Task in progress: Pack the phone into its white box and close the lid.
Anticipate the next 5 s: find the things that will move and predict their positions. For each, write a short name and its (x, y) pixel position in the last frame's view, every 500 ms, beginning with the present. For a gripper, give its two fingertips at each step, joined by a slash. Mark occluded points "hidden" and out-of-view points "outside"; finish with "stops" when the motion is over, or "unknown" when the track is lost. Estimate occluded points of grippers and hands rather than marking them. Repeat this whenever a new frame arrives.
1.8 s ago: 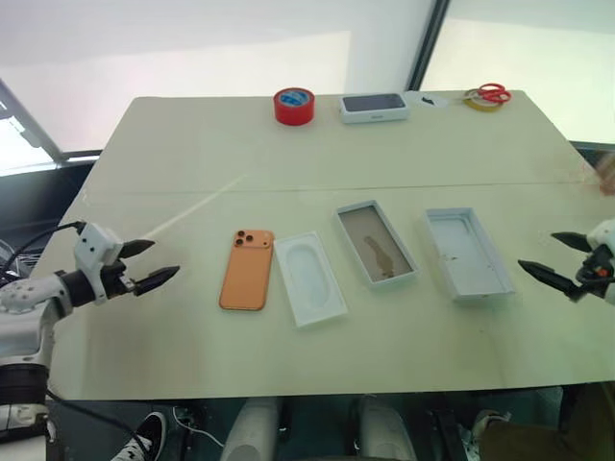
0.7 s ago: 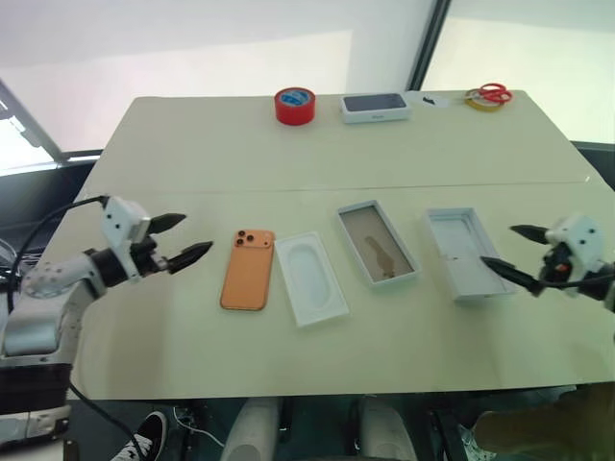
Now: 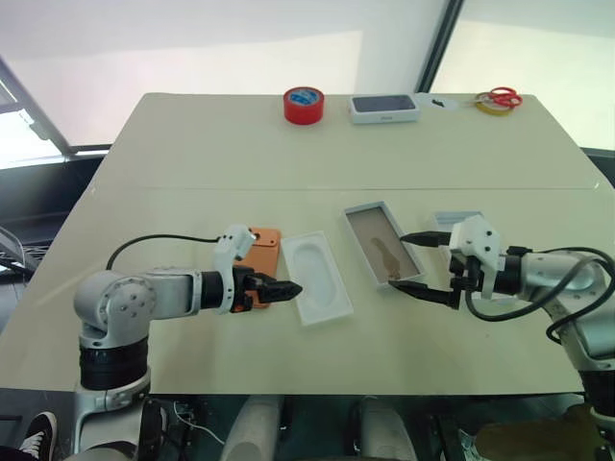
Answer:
white insert tray: (317, 278) (319, 277) (319, 274) (318, 270) (316, 252) (316, 224) (325, 227) (350, 239) (367, 248) (364, 255) (357, 255)
white box base with brown interior: (383, 246) (385, 247) (387, 247) (388, 248) (395, 243) (381, 241) (367, 251) (366, 257) (365, 258) (364, 258) (357, 258)
left gripper: (294, 286)/(303, 289) (313, 279)/(319, 281) (313, 271)/(319, 273) (303, 264)/(308, 265) (295, 248)/(300, 248) (295, 225)/(299, 224) (303, 227)/(307, 226) (330, 236)/(335, 235) (338, 222)/(345, 221) (298, 212)/(308, 223) (253, 235)/(268, 268)
right gripper: (399, 238)/(387, 281) (396, 234)/(383, 276) (395, 237)/(384, 279) (396, 245)/(387, 288) (397, 260)/(393, 285) (376, 276)/(376, 281) (379, 264)/(377, 286) (413, 246)/(405, 277) (428, 231)/(417, 254) (391, 224)/(387, 234) (341, 253)/(343, 255)

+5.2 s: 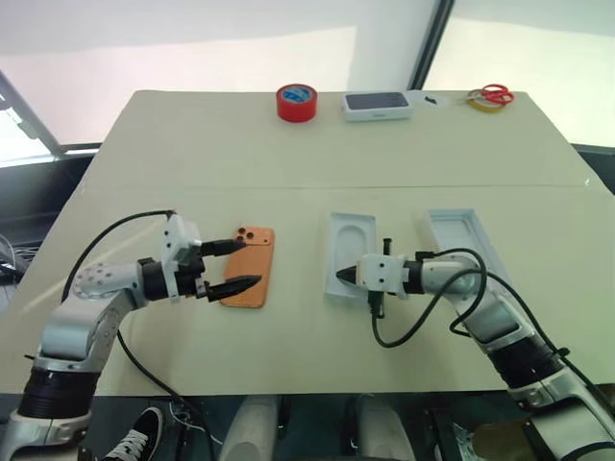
orange phone: (247, 267) (240, 268) (240, 269) (247, 269) (247, 265) (249, 263) (255, 256) (259, 245) (266, 235) (277, 203) (283, 216)
white insert tray: (350, 255) (343, 255) (344, 256) (346, 258) (347, 258) (339, 256) (344, 255) (345, 256) (341, 254) (316, 241) (314, 239)
white box base with brown interior: (350, 258) (343, 258) (344, 259) (346, 261) (347, 261) (339, 259) (344, 258) (345, 259) (341, 257) (316, 244) (314, 243)
white box lid with phone picture: (469, 255) (459, 251) (459, 252) (462, 255) (462, 255) (455, 252) (459, 253) stops
left gripper: (247, 244)/(262, 278) (225, 246)/(232, 249) (229, 253)/(237, 250) (242, 259)/(253, 257) (249, 268)/(258, 266) (251, 271)/(256, 270) (258, 263)/(262, 262) (263, 252)/(267, 251) (270, 244)/(274, 243) (281, 211)/(286, 209) (287, 224)/(291, 222)
right gripper: (335, 274)/(336, 276) (286, 244)/(287, 246) (270, 250)/(270, 253) (270, 254)/(270, 256) (270, 253)/(270, 255) (270, 253)/(270, 255) (278, 232)/(275, 255) (334, 290)/(337, 318) (331, 291)/(331, 299) (307, 272)/(305, 283) (321, 241)/(314, 289)

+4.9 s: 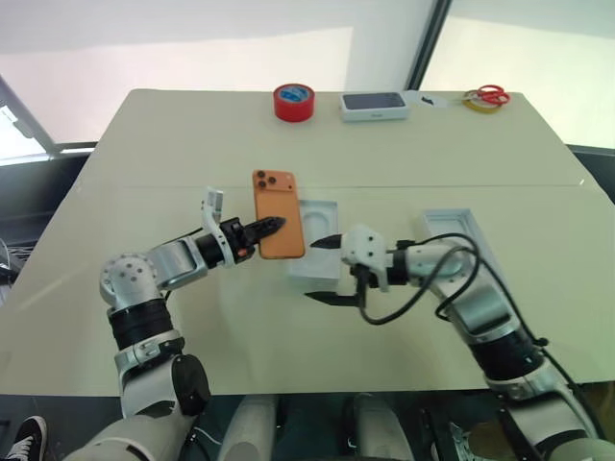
orange phone: (279, 214) (301, 224) (316, 233) (315, 238) (314, 238) (355, 247) (382, 251) (388, 252) stops
white box base with brown interior: (314, 243) (314, 243) (314, 243) (314, 243) (314, 243) (356, 250) (383, 255) (389, 255) stops
left gripper: (283, 222)/(286, 220) (304, 230)/(307, 229) (305, 233)/(314, 229) (289, 233)/(298, 230) (288, 245)/(291, 243) (330, 260)/(332, 258) (355, 263)/(357, 261) (351, 256)/(353, 254) (336, 247)/(338, 245) (311, 239)/(313, 237) (276, 233)/(285, 260)
right gripper: (309, 245)/(304, 294) (367, 227)/(357, 267) (369, 223)/(357, 263) (368, 222)/(356, 261) (368, 237)/(365, 246) (386, 246)/(386, 249) (411, 262)/(411, 265) (422, 261)/(422, 264) (430, 249)/(430, 252) (437, 240)/(437, 243) (453, 224)/(431, 248)

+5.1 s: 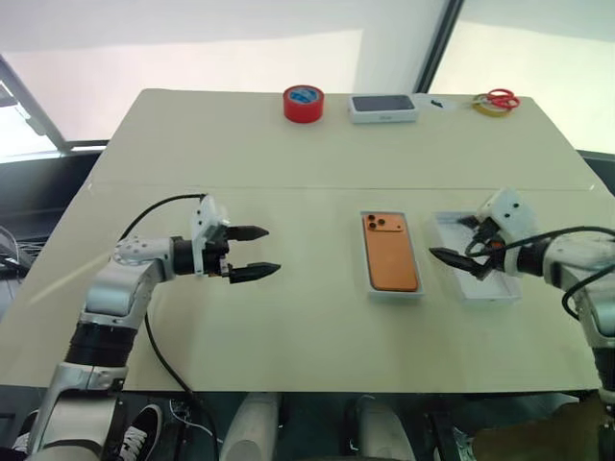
orange phone: (390, 252) (387, 251) (389, 251) (389, 251) (384, 249) (381, 249) (375, 248) (377, 248) (385, 249) (385, 249) hidden
white box base with brown interior: (391, 255) (388, 255) (390, 255) (390, 255) (385, 253) (382, 253) (376, 252) (378, 252) (386, 253) (387, 253) (392, 254)
white box lid with phone picture: (474, 257) (472, 255) (475, 255) (475, 255) (440, 220) (369, 143) (324, 233) (339, 245) (366, 245) (377, 251) (387, 251)
left gripper: (270, 232)/(282, 266) (277, 235)/(282, 281) (280, 247)/(281, 298) (280, 246)/(283, 297) (283, 240)/(287, 276) (292, 236)/(293, 239) (296, 227)/(297, 230) (320, 244)/(321, 246) (350, 238)/(351, 240) (327, 253)/(328, 255) (348, 243)/(349, 245)
right gripper: (456, 220)/(429, 249) (455, 253)/(421, 267) (439, 259)/(422, 258) (443, 259)/(438, 259) (409, 227)/(406, 226) (352, 158)/(349, 154) (318, 243)/(315, 240) (336, 235)/(332, 233) (389, 226)/(386, 225) (408, 225)/(406, 226) (409, 226)/(407, 227)

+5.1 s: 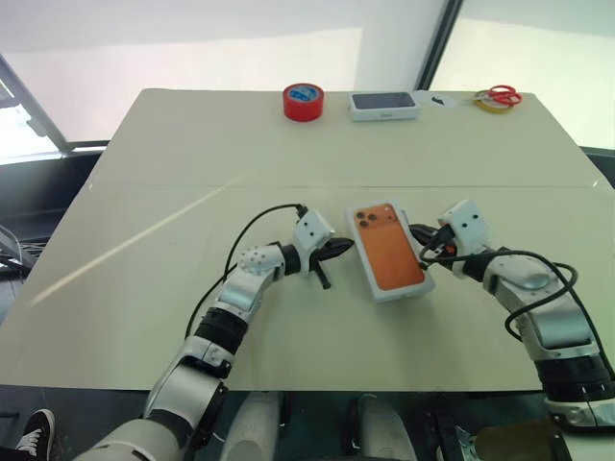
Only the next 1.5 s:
left gripper: (353, 241)/(354, 243) (361, 234)/(362, 236) (366, 230)/(367, 232) (380, 224)/(381, 227)
right gripper: (409, 226)/(407, 227) (416, 222)/(414, 223) (410, 224)/(408, 225) (405, 244)/(403, 245)

